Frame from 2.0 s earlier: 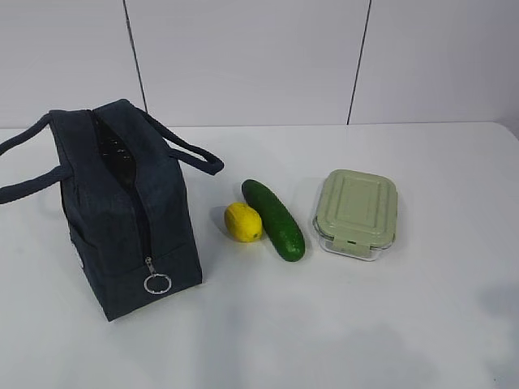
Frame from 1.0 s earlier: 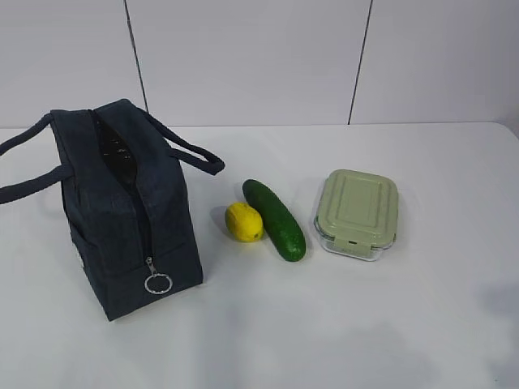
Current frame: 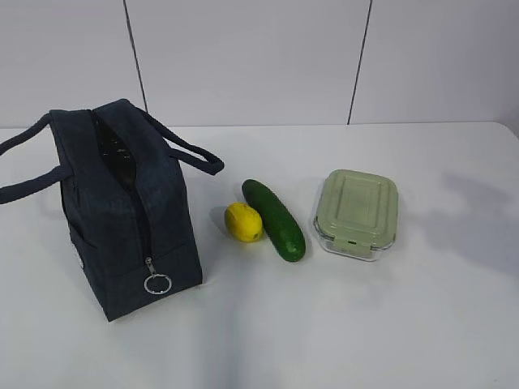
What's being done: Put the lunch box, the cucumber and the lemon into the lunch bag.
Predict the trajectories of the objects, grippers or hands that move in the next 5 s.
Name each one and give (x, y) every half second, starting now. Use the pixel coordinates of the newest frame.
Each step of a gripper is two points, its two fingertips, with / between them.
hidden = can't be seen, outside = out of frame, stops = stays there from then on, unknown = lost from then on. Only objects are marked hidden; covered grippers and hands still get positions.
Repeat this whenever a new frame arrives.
robot's right gripper: outside (454, 151)/(472, 166) (418, 152)/(428, 167) (408, 180)/(414, 194) (415, 195)/(423, 207) (411, 180)/(429, 208) (398, 201)/(413, 229) (397, 189)/(409, 215) (391, 198)/(402, 226) (384, 199)/(395, 226) (377, 201)/(388, 228)

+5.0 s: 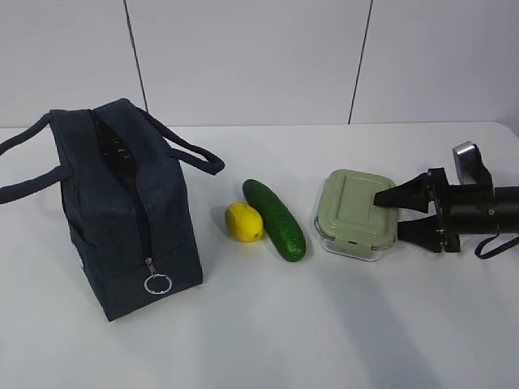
green-lidded glass lunch box: (357, 214) (357, 214) (357, 214) (357, 214) (357, 215) (357, 217) (357, 220) (356, 222) (356, 224) (359, 228) (362, 230)
robot's right gripper: (375, 202)/(386, 228) (372, 203)/(383, 229) (372, 203)/(383, 229) (373, 205)/(383, 228) (373, 206)/(382, 227) (373, 207)/(382, 226) (373, 210)/(381, 228) (373, 211)/(380, 227) (374, 214)/(381, 229) (376, 215)/(384, 230) (379, 216)/(388, 230)

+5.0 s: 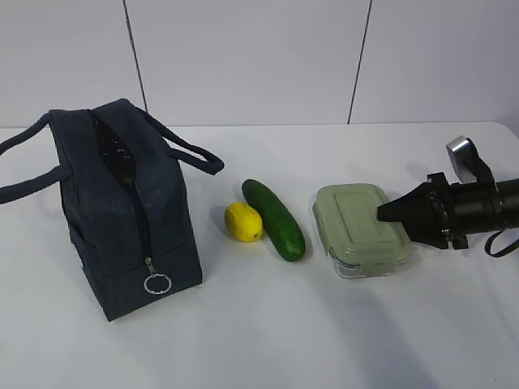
dark blue lunch bag: (126, 209) (126, 209) (126, 209) (126, 209) (126, 209) (126, 209) (126, 209) (126, 209) (126, 209) (135, 224) (138, 234)
green-lidded glass lunch box: (362, 230) (365, 228) (365, 224) (367, 217) (370, 202) (367, 182) (349, 164) (331, 144) (313, 123) (285, 101) (215, 95)
robot's left gripper: outside outside outside outside outside outside outside (38, 140)/(74, 112) (68, 177)/(100, 153) (105, 190)/(106, 189) (110, 200)/(110, 200)
robot's right gripper: (379, 216)/(388, 230) (380, 212)/(390, 227) (381, 209)/(391, 225) (382, 205)/(392, 220) (387, 186)/(396, 202) (388, 161)/(398, 178) (362, 151)/(373, 167) (356, 125)/(366, 142) (332, 106)/(341, 125) (317, 71)/(325, 93) (234, 69)/(244, 94)

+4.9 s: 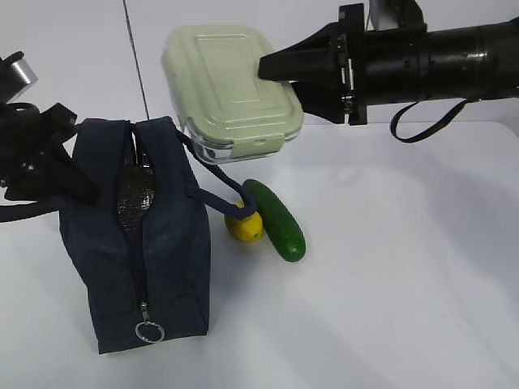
dark blue lunch bag: (138, 233) (137, 234) (136, 239) (141, 233) (145, 227) (138, 216) (145, 212) (152, 207) (153, 214) (153, 216) (151, 226)
green-lidded glass lunch box: (233, 93) (157, 100) (152, 131) (168, 141) (184, 152) (195, 164) (185, 176) (175, 187) (166, 206) (167, 213) (174, 231)
robot's left gripper: (110, 200)/(110, 200) (110, 201)/(110, 200) (110, 203)/(110, 203) (118, 194)/(119, 194) (128, 183)/(128, 183) (142, 159)/(143, 158) (152, 141)/(152, 141) (155, 149)/(155, 149) (156, 150)/(156, 149) stops
robot's right gripper: (253, 71)/(263, 96) (188, 74)/(202, 101) (179, 108)/(194, 130) (190, 135)/(208, 151) (201, 135)/(221, 144) (206, 141)/(226, 147) (171, 153)/(193, 161) (168, 172)/(190, 179) (171, 190)/(192, 196) (172, 191)/(194, 197) (166, 191)/(189, 198)

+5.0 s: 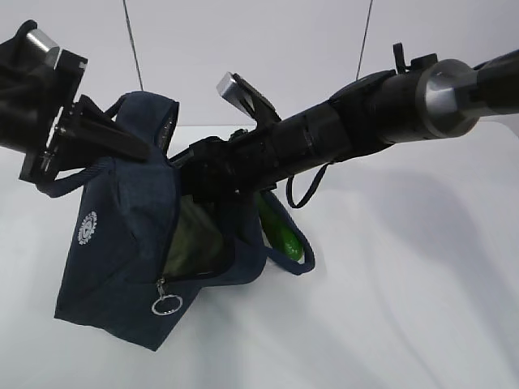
dark blue lunch bag: (151, 225) (151, 228) (148, 232) (130, 236) (98, 251) (91, 252) stops
green-lidded glass lunch box: (174, 231) (174, 234) (169, 239) (145, 248) hidden hidden hidden hidden hidden hidden hidden
robot's left gripper: (156, 153)/(157, 153) (156, 156)/(157, 156) (154, 164)/(154, 164) (120, 189)/(120, 188) (66, 224)/(66, 224) (43, 232)/(43, 232) (39, 233)/(40, 232) stops
robot's right gripper: (166, 191)/(189, 198) (178, 201)/(199, 200) (221, 177)/(243, 173) (263, 150)/(288, 142) (270, 150)/(295, 143) (268, 186)/(295, 178) (269, 211)/(297, 203) (260, 206)/(287, 198) (263, 220)/(289, 211) (260, 212)/(284, 204) (262, 212)/(282, 206)

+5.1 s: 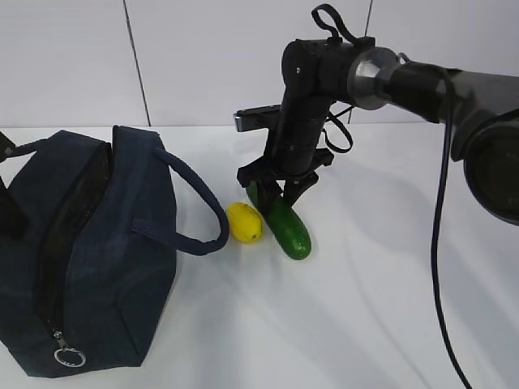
green cucumber: (280, 219) (279, 215) (276, 160) (225, 93) (175, 89) (130, 154) (125, 180) (120, 206) (115, 224) (113, 204) (109, 195)
robot's left gripper: (38, 233)/(38, 233) (38, 233)/(38, 233) (38, 233)/(38, 233) (38, 233)/(38, 233) (38, 233)/(38, 233) (41, 225)/(42, 225) (49, 215)/(50, 215) stops
robot's right gripper: (262, 212)/(282, 206) (263, 207)/(281, 201) (260, 150)/(280, 146) (207, 73)/(232, 81) (154, 60)/(181, 75) (95, 127)/(128, 140) (56, 146)/(89, 163) (63, 198)/(93, 212) (98, 198)/(126, 207) (87, 165)/(113, 178) (96, 172)/(123, 181)

